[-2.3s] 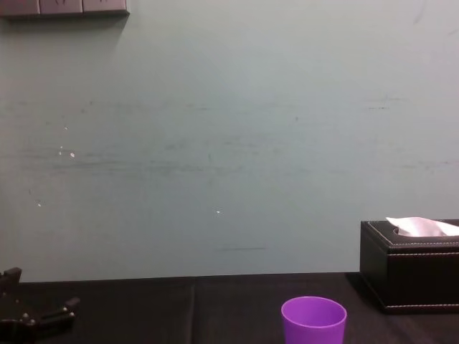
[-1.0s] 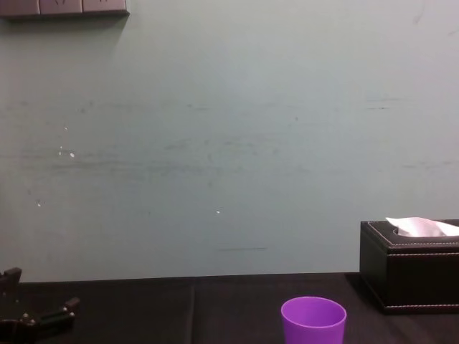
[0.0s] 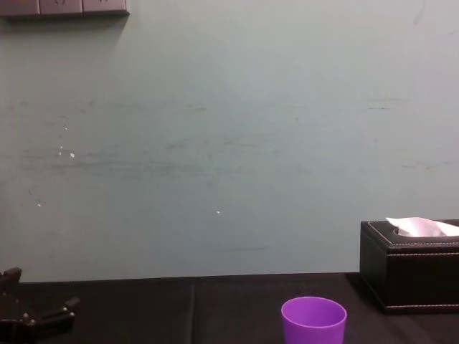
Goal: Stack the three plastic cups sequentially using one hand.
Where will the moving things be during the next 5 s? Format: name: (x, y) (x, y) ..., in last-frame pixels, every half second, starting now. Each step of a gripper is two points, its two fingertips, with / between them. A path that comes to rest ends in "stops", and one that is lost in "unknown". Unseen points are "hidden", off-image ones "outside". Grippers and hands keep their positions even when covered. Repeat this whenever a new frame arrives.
blue plastic cup: hidden hidden hidden (383, 282) (360, 277) (337, 272) (319, 270) (319, 285) (319, 296) (318, 300) (313, 319)
right gripper: outside outside outside (368, 276)/(401, 247) (345, 269)/(376, 242) (321, 262)/(350, 237) (303, 260)/(330, 237) (303, 275)/(330, 251) (303, 287)/(330, 262) (302, 287)/(331, 261) (300, 288)/(334, 261)

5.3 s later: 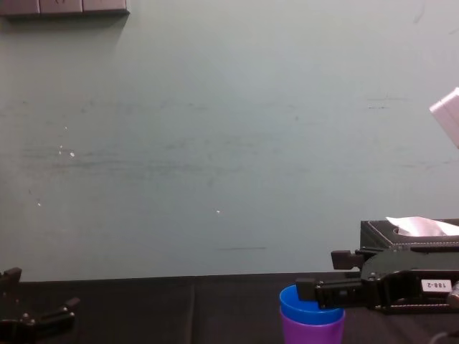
right gripper: (300, 289)/(336, 260) (307, 291)/(341, 260) (348, 330)/(375, 294) outside outside outside outside outside outside outside outside

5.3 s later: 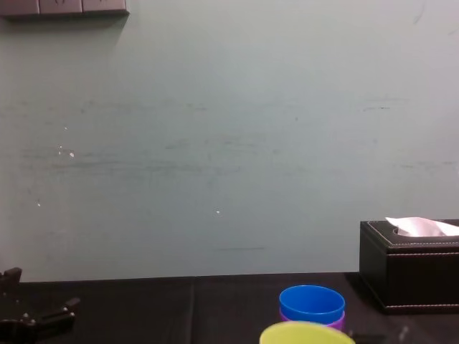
yellow-green plastic cup: (307, 343) (327, 298) (332, 274) (327, 263) (322, 252) (318, 259) (316, 268) (316, 273) (315, 278) (313, 302) (312, 321)
right gripper: (294, 343)/(324, 343) (312, 297)/(344, 275) (316, 271)/(347, 242) (311, 259)/(339, 234) (306, 247)/(331, 226) (302, 254)/(327, 233) (300, 264)/(325, 242) (299, 270)/(325, 248) (299, 270)/(326, 248) (298, 272)/(329, 247) (300, 271)/(335, 244)

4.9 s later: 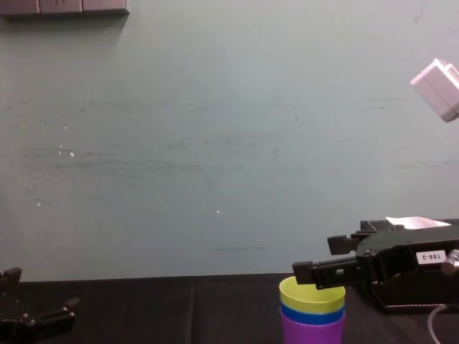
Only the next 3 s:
right gripper: (297, 273)/(332, 246) (313, 263)/(348, 236) (377, 214)/(420, 193) (418, 244)/(441, 223) (450, 273)/(458, 253) (451, 300)/(458, 282) (451, 312)/(458, 294)

